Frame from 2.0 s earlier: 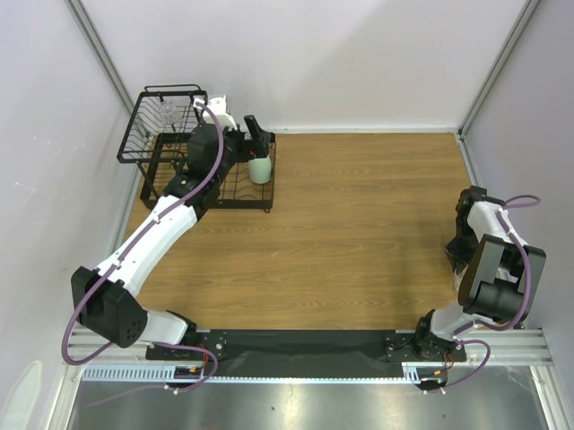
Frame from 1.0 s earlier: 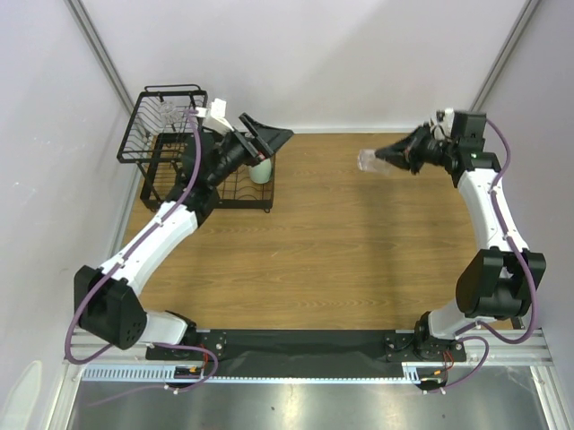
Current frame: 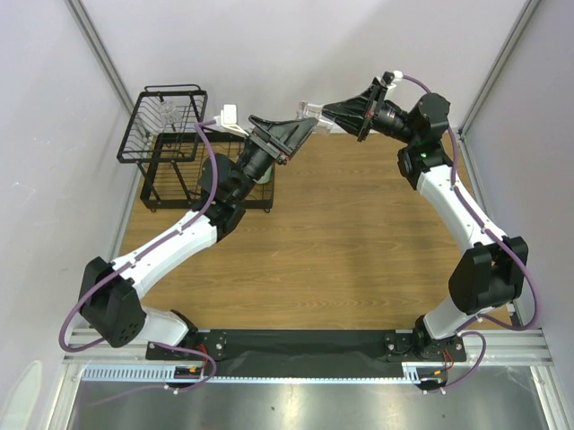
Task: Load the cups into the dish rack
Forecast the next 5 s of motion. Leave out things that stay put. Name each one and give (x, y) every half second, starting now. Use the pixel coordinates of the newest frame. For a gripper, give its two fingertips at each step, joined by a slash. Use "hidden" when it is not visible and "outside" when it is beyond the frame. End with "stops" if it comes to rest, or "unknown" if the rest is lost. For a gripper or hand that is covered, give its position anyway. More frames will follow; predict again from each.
clear glass cup: (316, 118) (312, 122) (309, 124) (301, 123) (257, 110) hidden hidden hidden hidden hidden hidden
robot's left gripper: (310, 127)/(315, 118) (306, 124)/(311, 117) (303, 121)/(308, 114) (303, 119)/(306, 114) (277, 113)/(290, 110) (176, 107)/(195, 101) (147, 119)/(164, 110) (142, 123)/(158, 112) (144, 134)/(159, 123) (146, 135)/(161, 124) (149, 131)/(163, 120)
robot's right gripper: (322, 110)/(322, 110) (319, 114)/(319, 114) (315, 116)/(315, 116) (314, 117)/(314, 119) (347, 106)/(348, 134) (364, 119)/(370, 146) stops

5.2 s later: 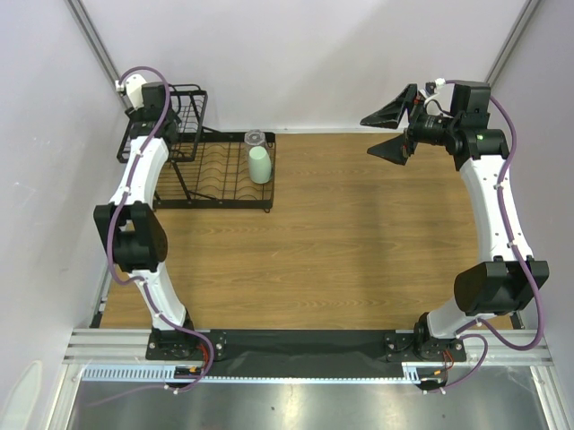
robot's left gripper: (150, 130)/(164, 119) (152, 128)/(166, 117) (152, 134)/(170, 121) (150, 137)/(170, 122) (147, 130)/(169, 112) (197, 127)/(221, 110) (254, 149)/(279, 141) (257, 149)/(282, 142) (254, 147)/(280, 142) (251, 145)/(277, 141) (248, 149)/(275, 145)
robot's right gripper: (362, 122)/(368, 149) (366, 121)/(372, 148) (366, 121)/(372, 148) (365, 121)/(371, 148) (365, 123)/(372, 150) (382, 154)/(401, 178) (435, 217)/(455, 239) (471, 252)/(487, 272) (471, 266)/(485, 284) (477, 271)/(489, 286) (476, 277)/(487, 291)

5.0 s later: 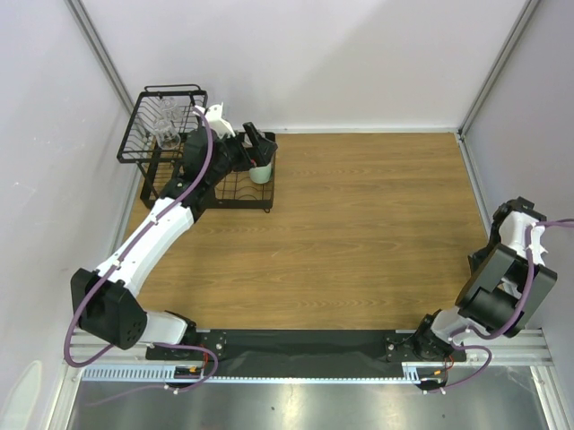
clear glass cup: hidden hidden (465, 267) (384, 181) (328, 119) (300, 120) (289, 128) (288, 130) (287, 132) (280, 127) (196, 141)
robot's left gripper: (248, 149)/(275, 145) (244, 150)/(271, 145) (246, 149)/(272, 143) (255, 147)/(274, 135) (264, 139)/(271, 123) (278, 131)/(279, 120) (281, 130)/(281, 121) (280, 130)/(281, 121) (279, 126)/(279, 120) (267, 120)/(276, 113) (162, 132)/(176, 119)
robot's right gripper: (476, 277)/(487, 291) (477, 287)/(480, 290) (462, 259)/(462, 259) (380, 174)/(380, 174) (333, 107)/(333, 107) (307, 115)/(307, 115) (295, 122)/(295, 122) (293, 124)/(293, 124) (292, 127)/(292, 127) (307, 118)/(311, 141) (334, 132)/(343, 153)

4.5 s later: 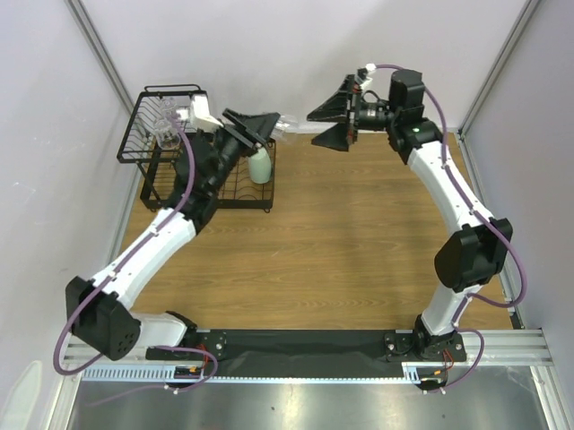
clear glass cup: (281, 127) (196, 141) (167, 143) (173, 135) (175, 140) (163, 139) stops
robot's left gripper: (267, 120)/(276, 113) (162, 132)/(176, 119) (150, 141)/(164, 127) (155, 132)/(168, 118) (158, 138)/(171, 126) (144, 141)/(156, 127) (143, 144)/(155, 131) (140, 143)/(153, 130) (143, 141)/(155, 129) (145, 142)/(160, 132) (151, 137)/(168, 131)
robot's right gripper: (307, 118)/(311, 141) (334, 132)/(343, 153) (336, 131)/(346, 151) (336, 131)/(346, 151) stops

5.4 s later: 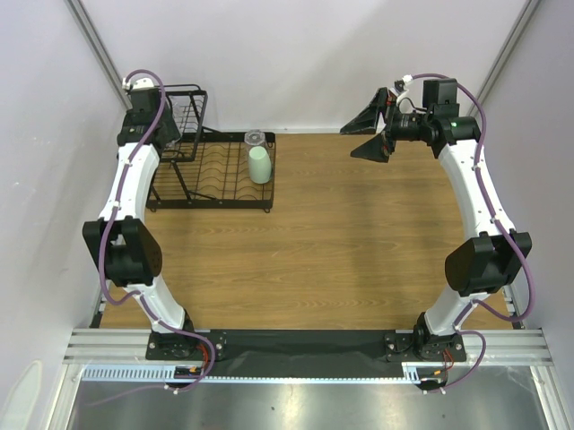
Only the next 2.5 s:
robot's left gripper: (153, 138)/(169, 132) (147, 139)/(173, 130) (148, 139)/(173, 131) (148, 130)/(173, 119) (194, 147)/(223, 137) (250, 210)/(276, 208)
robot's right gripper: (341, 132)/(351, 153) (341, 132)/(351, 153) (341, 132)/(351, 153) (339, 135)/(350, 156) (340, 164)/(358, 181) (358, 225)/(384, 236)

